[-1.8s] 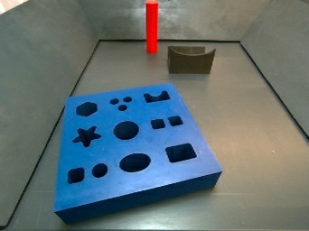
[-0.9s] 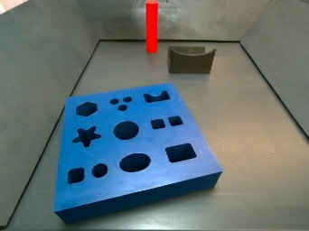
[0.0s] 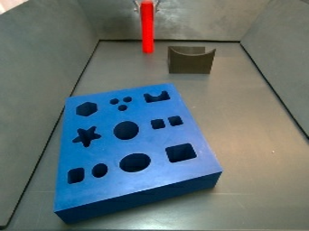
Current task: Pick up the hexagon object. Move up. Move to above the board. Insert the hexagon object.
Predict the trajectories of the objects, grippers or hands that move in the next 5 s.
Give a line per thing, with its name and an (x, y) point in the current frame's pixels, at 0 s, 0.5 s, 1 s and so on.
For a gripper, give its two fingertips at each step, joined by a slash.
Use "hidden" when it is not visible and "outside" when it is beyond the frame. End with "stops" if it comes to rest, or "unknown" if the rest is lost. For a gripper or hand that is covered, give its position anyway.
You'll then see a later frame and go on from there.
red hexagonal peg: (148, 27) (148, 25) (150, 20) (151, 15) (153, 11) (153, 6) (151, 6) (150, 7) (151, 8) (138, 15) (119, 29)
gripper: (154, 21)/(143, 21) (155, 19)/(143, 19) (154, 20)/(143, 20) (155, 6)/(143, 7) outside outside outside outside outside outside outside

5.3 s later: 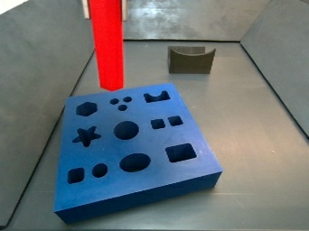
red hexagonal peg: (108, 41) (97, 47) (85, 56) (78, 65) (77, 68) (80, 67) (85, 66) (91, 66) (89, 68) (85, 75) (87, 79)
blue board with shaped holes: (132, 150) (132, 150) (132, 150) (132, 150) (132, 149) (130, 147) (131, 143) (136, 140) (136, 139) (135, 139) (139, 141)
gripper: (125, 20)/(96, 18) (112, 37)/(87, 37) (98, 51)/(73, 51) (92, 59)/(68, 60) (89, 64)/(64, 65) (94, 59)/(70, 60) (98, 62)/(75, 62) (105, 62)/(83, 63) (100, 67)/(79, 69) (96, 75)/(76, 78) (98, 80)/(77, 82)

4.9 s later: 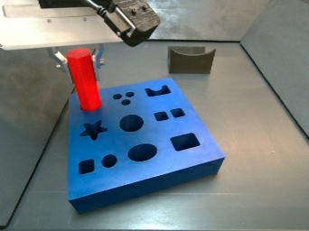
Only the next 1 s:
red hexagonal peg: (85, 79) (93, 77) (92, 78)
gripper: (98, 79)/(77, 82) (105, 79)/(84, 81) (104, 80)/(84, 82)

